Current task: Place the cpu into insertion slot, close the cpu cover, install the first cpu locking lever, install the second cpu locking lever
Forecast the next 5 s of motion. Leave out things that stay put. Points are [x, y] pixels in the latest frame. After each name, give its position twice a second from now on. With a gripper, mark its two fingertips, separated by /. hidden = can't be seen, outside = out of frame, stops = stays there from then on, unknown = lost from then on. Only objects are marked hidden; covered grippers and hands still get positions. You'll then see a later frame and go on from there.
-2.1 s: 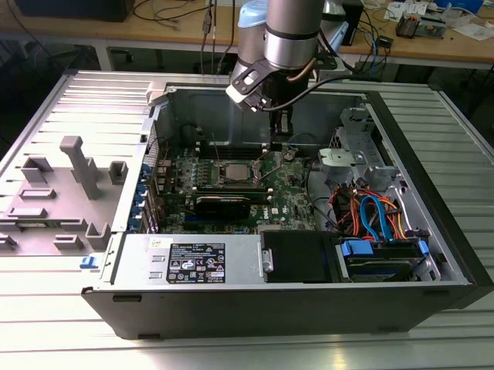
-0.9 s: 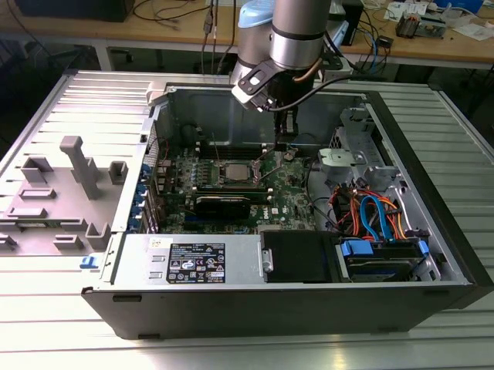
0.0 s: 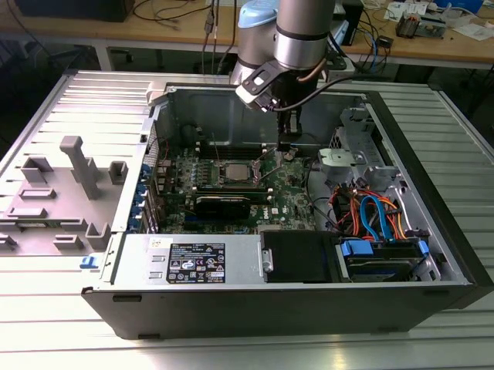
gripper: [283, 150]/[283, 149] [285, 150]/[285, 149] [287, 150]/[287, 150] [288, 150]/[288, 150] [289, 150]/[289, 150] [291, 150]/[291, 150] [291, 150]/[291, 150] [290, 153]/[290, 153] [289, 154]/[289, 154] [288, 158]/[288, 158] [287, 158]/[287, 158]

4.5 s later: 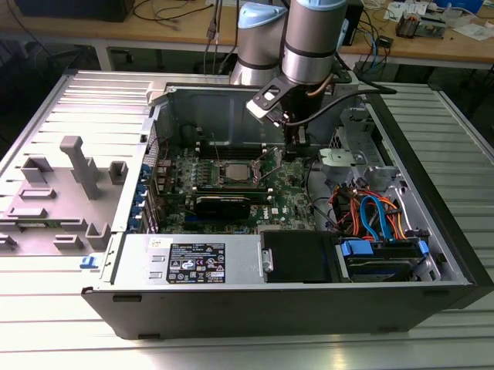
gripper: [288, 158]/[288, 158] [287, 158]/[287, 158] [286, 158]/[286, 158] [284, 158]/[284, 158] [282, 158]/[282, 158] [281, 158]/[281, 157] [281, 158]/[281, 157] [280, 158]/[280, 157] [278, 158]/[278, 157] [276, 158]/[276, 157] [274, 158]/[274, 157]

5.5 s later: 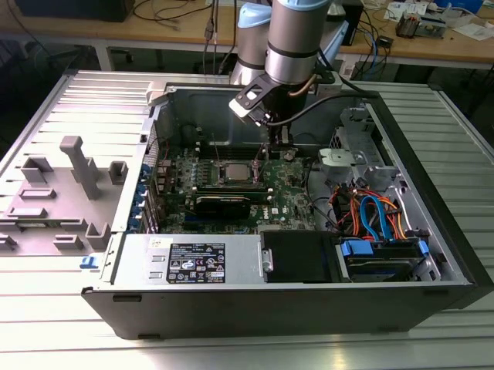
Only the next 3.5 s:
metal CPU socket cover: [261, 160] [260, 160] [259, 160] [259, 160] [258, 160] [257, 160] [249, 164] [238, 171]
gripper: [273, 158]/[273, 157] [272, 158]/[272, 157] [271, 158]/[270, 157] [269, 158]/[269, 157] [268, 157]/[268, 157] [266, 157]/[266, 157] stops

